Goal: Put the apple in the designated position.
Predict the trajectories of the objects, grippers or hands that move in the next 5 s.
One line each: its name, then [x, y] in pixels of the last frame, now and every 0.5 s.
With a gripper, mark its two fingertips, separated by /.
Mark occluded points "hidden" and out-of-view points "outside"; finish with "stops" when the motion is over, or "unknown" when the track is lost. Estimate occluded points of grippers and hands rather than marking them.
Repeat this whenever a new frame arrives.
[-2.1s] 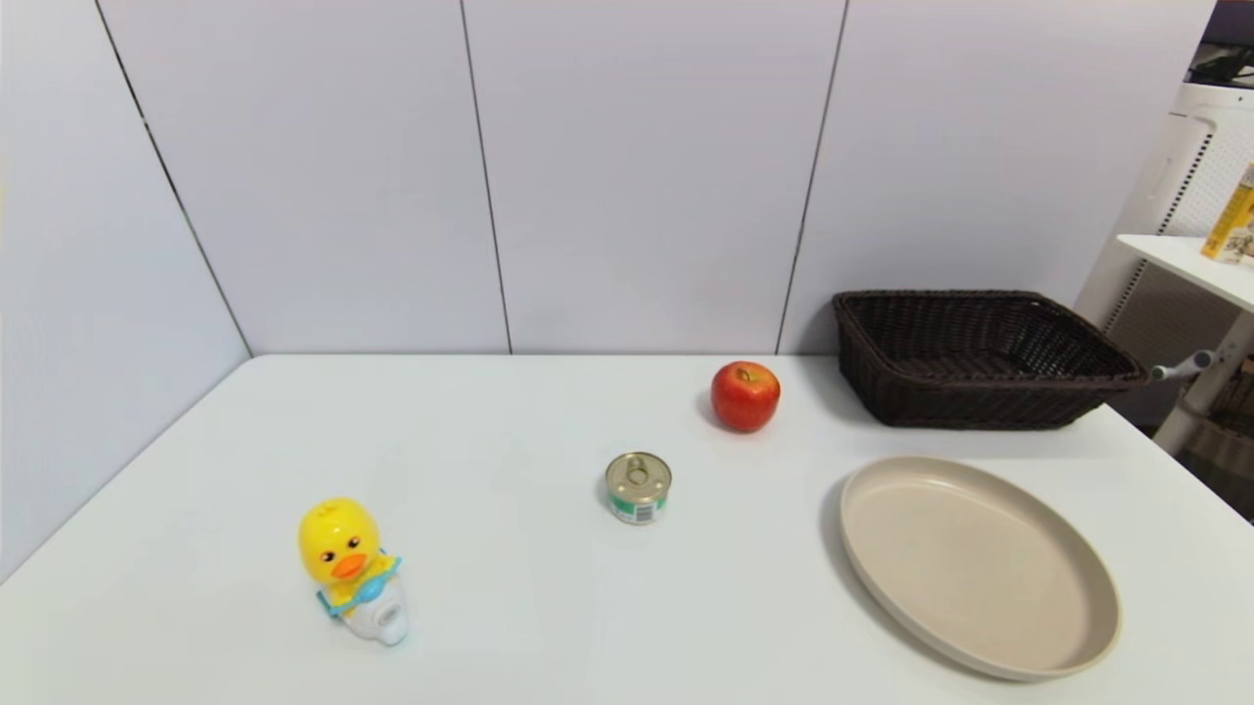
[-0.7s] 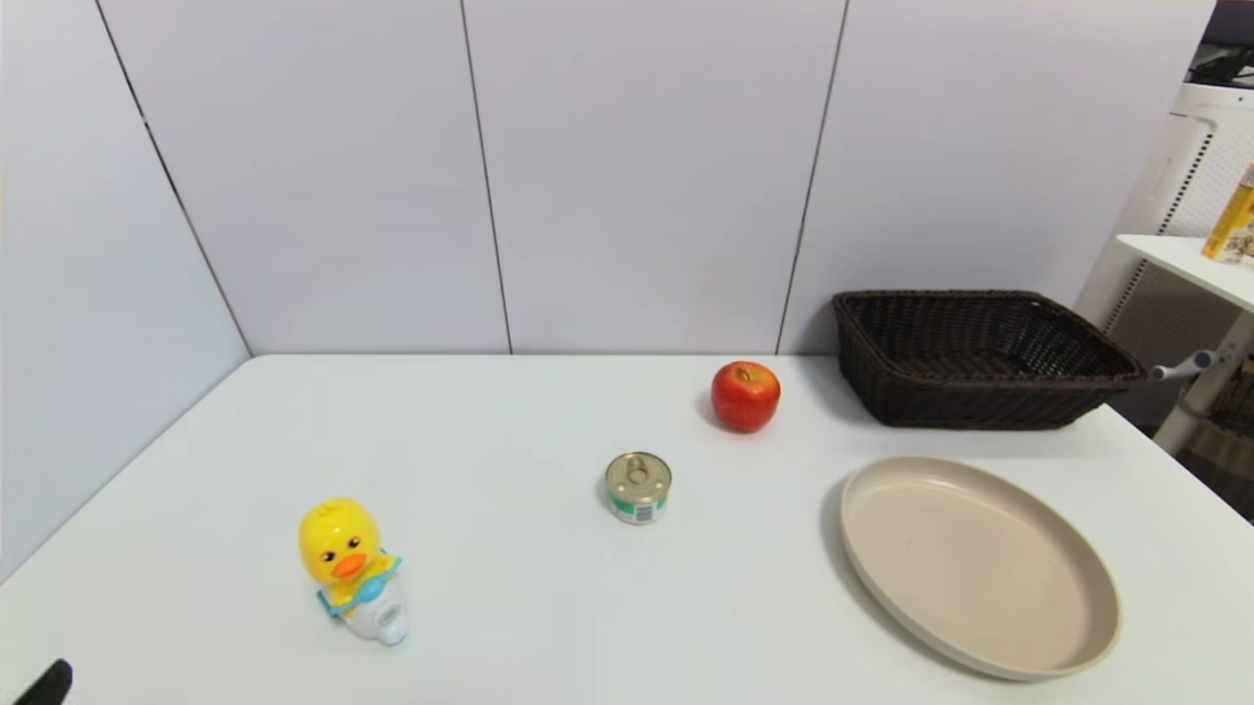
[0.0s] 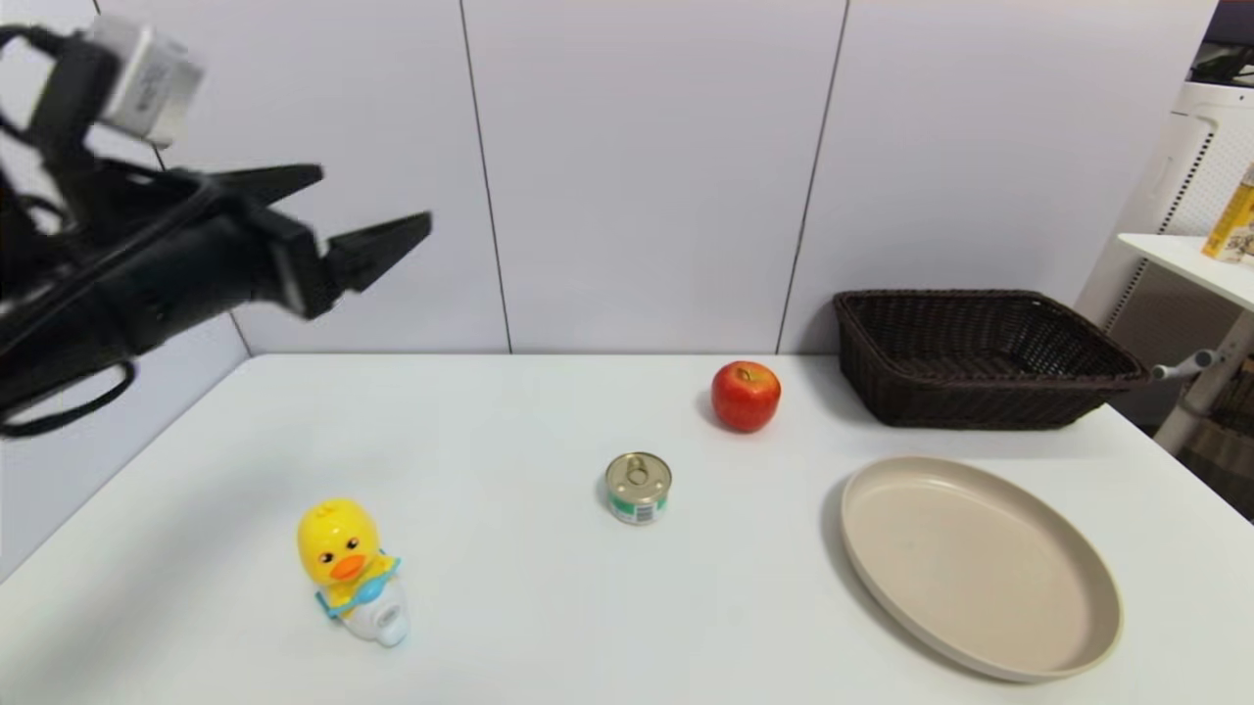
red apple: [745, 396] [745, 396] [745, 396] [746, 396] [747, 396] [743, 394] [741, 394] [745, 314] [639, 184] [328, 200] [326, 355]
robot's left gripper: [307, 181]/[418, 229] [633, 187]/[724, 225] [720, 310]/[798, 353] [722, 342]/[793, 381] [717, 360]/[785, 399] [716, 371]/[782, 411] [721, 378]/[768, 407] [724, 313]/[779, 337] [615, 177]/[683, 195] [300, 188]/[365, 205] [328, 351]/[355, 369]

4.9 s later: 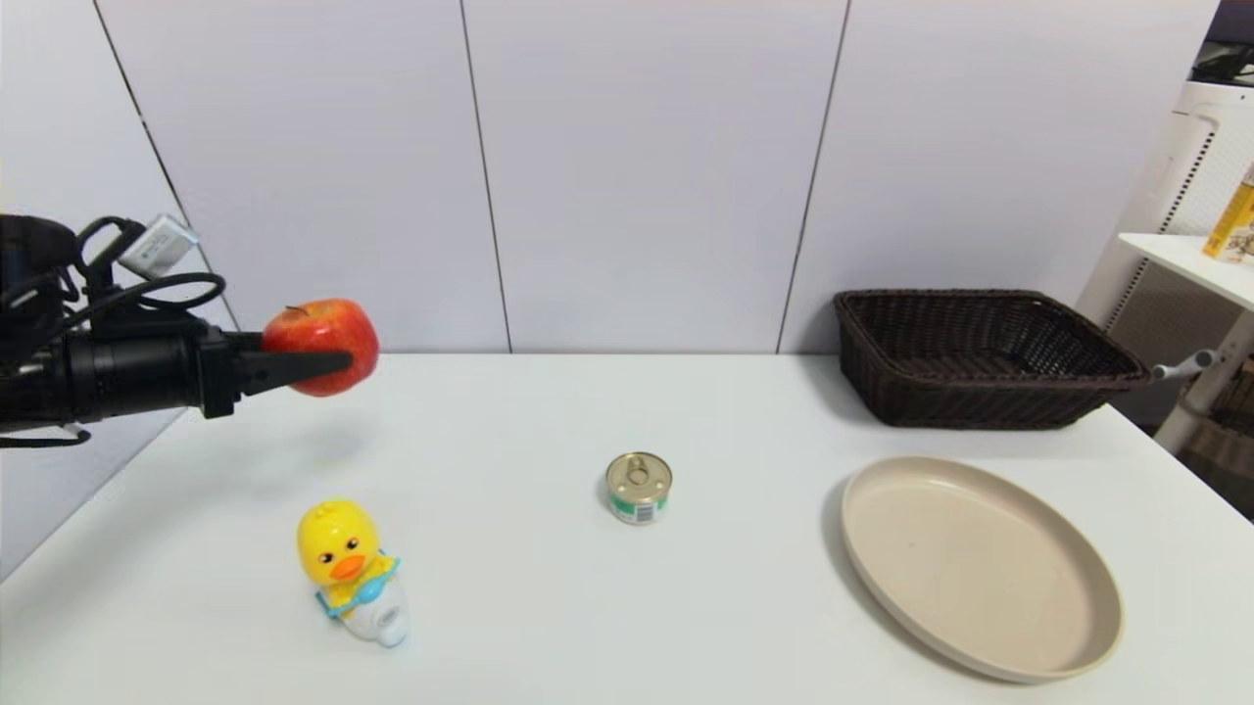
red apple: [319, 347] [369, 407] [388, 438] [404, 466] stops
robot's left gripper: [319, 338]/[348, 356] [367, 399]/[387, 423] [398, 456]/[406, 485] [411, 463]/[417, 496] [420, 458]/[427, 498] [381, 465]/[392, 503] [285, 438]/[319, 474] [167, 366]/[264, 409] outside/[118, 562] outside outside

